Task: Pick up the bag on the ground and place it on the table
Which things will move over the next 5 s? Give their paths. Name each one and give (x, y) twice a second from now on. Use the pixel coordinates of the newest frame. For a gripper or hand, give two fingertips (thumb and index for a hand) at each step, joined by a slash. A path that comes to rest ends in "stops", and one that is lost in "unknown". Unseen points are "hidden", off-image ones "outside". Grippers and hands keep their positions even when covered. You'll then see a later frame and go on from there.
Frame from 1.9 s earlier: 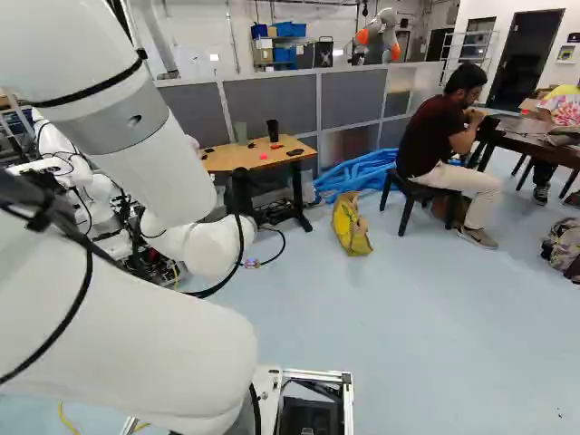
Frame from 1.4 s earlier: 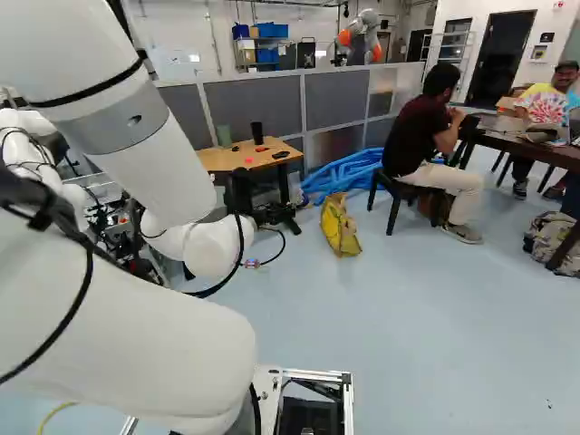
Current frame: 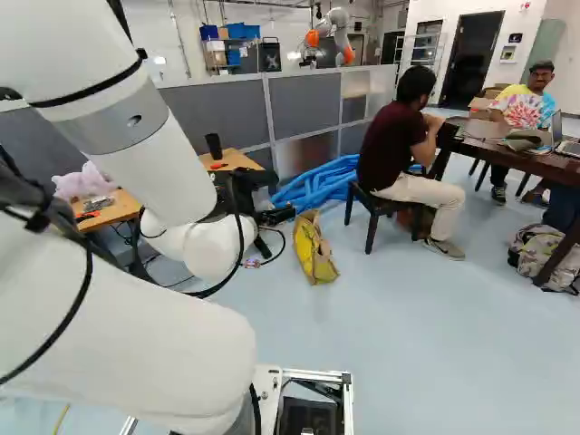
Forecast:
yellow and tan tote bag: (314, 248) (309, 258) (303, 269) (301, 276) (299, 285) (298, 293) (296, 301) (295, 310) (294, 317) stops
hand on the right: (428, 118)/(433, 116) (427, 120)/(432, 118) (426, 123)/(431, 121) (429, 126)/(434, 124) (433, 128)/(438, 126) (436, 130)/(441, 129) (438, 133)/(444, 131) (442, 136)/(447, 134) stops

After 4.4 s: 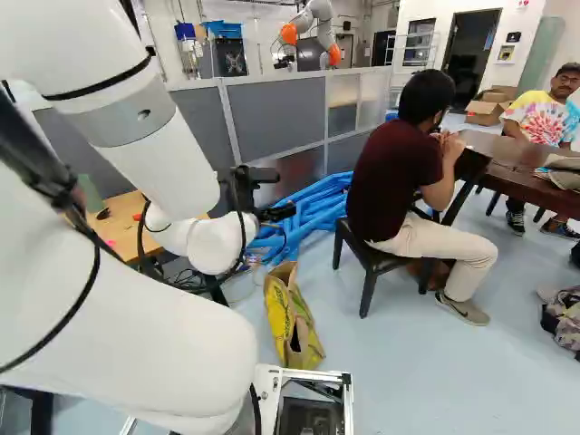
black two-finger gripper: (293, 204)/(296, 212) (297, 206)/(301, 212) (300, 207)/(304, 213) (301, 210)/(306, 215) (302, 212)/(306, 218) (301, 216)/(306, 223) (301, 223)/(305, 229) (301, 230)/(305, 237) (300, 237)/(305, 244) (292, 244)/(306, 249) (284, 251)/(306, 254)

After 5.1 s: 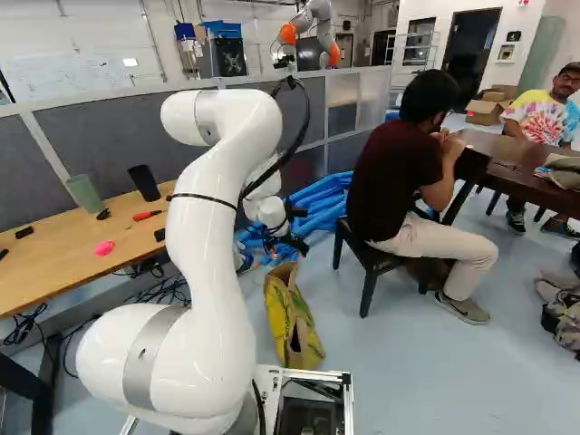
black two-finger gripper: (283, 253)/(306, 256) (273, 261)/(307, 258) (271, 269)/(306, 261) (271, 275)/(306, 265) (272, 280)/(306, 270) (273, 285)/(306, 275) (274, 289)/(305, 279) (276, 294)/(305, 284) (281, 298)/(300, 291) (288, 297)/(295, 295) (289, 292)/(293, 291)

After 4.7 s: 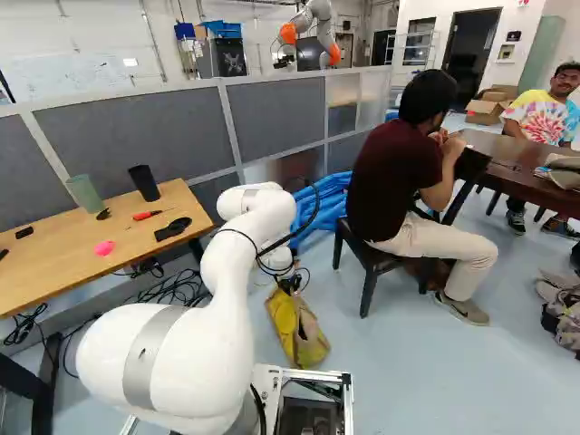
yellow and tan tote bag: (296, 326) (299, 323) (300, 320) (300, 316) (299, 310) (295, 302) (291, 295) (289, 290) (289, 285) (288, 279) (287, 272)
black two-finger gripper: (289, 295)/(294, 295) (289, 290)/(293, 289) (287, 285)/(292, 285) (286, 281)/(291, 280) (285, 276)/(290, 275) (285, 270)/(290, 269) (284, 264)/(289, 263) (283, 259)/(289, 258) (282, 253)/(288, 252) (281, 247)/(286, 246) (280, 241)/(285, 240)

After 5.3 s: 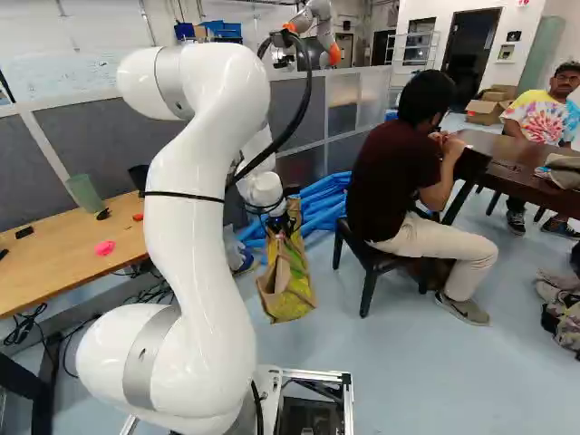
yellow and tan tote bag: (285, 269) (284, 263) (282, 258) (280, 254) (279, 249) (277, 244) (274, 238) (272, 232) (270, 226) (269, 220) (266, 213)
black two-finger gripper: (279, 237)/(285, 237) (277, 232)/(284, 231) (276, 227)/(282, 226) (275, 221)/(281, 220) (273, 215)/(280, 214) (272, 209)/(278, 208) (270, 203)/(276, 202) (268, 196)/(274, 195) (265, 189)/(272, 188) (262, 180)/(269, 180) (259, 172)/(266, 172)

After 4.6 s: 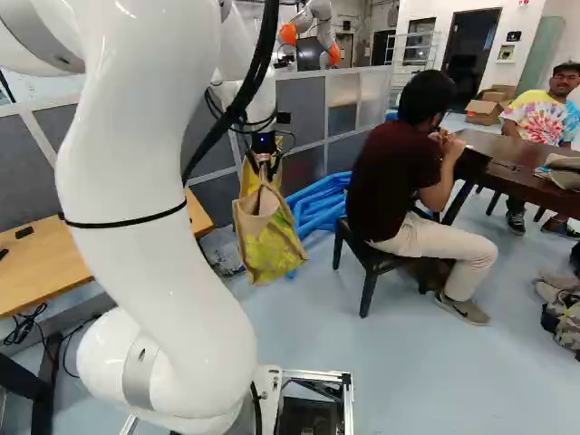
yellow and tan tote bag: (268, 218) (266, 212) (264, 206) (262, 200) stops
black two-finger gripper: (262, 179)/(268, 179) (259, 170)/(265, 170) (255, 161)/(263, 161) (252, 152)/(260, 152) (250, 147)/(258, 147) stops
hand on the right: (445, 138)/(450, 135) (445, 138)/(450, 135) (445, 138)/(450, 135) (445, 138)/(450, 135) (445, 138)/(450, 135) (449, 138)/(454, 136) (475, 144)/(481, 141) (507, 150)/(513, 147) outside outside outside

